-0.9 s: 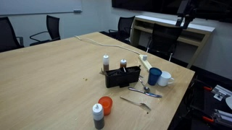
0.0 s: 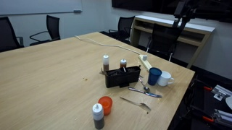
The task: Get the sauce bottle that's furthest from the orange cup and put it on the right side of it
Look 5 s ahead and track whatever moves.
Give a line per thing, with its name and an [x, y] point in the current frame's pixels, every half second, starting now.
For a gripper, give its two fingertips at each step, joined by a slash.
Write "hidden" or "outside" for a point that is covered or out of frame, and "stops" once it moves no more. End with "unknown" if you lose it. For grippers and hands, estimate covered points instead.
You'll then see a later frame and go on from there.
black two-finger gripper: [181, 30]/[174, 27] [163, 31]/[158, 28] [146, 33]/[142, 30] [129, 35]/[127, 32] [123, 43]/[124, 39] [114, 53]/[119, 48] [108, 58]/[114, 52] [106, 60]/[111, 55] [105, 62]/[110, 57] [104, 62]/[109, 57] [103, 60]/[107, 56]

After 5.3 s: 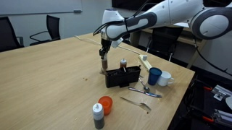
squeeze bottle with brown sauce: [104, 60] [97, 46] [86, 28] [88, 25] [108, 47] [131, 77] [143, 97] [134, 104] [127, 107] [126, 109] [127, 112]
black two-finger gripper: [103, 59]/[105, 56] [96, 44]/[99, 41] [84, 23]/[89, 21] [85, 19]/[89, 17] [107, 40]/[107, 37] [131, 72]/[129, 67] [143, 95]/[140, 87] [136, 105]/[133, 96] [129, 108]/[126, 99] [125, 106]/[122, 95] [122, 102]/[118, 88]

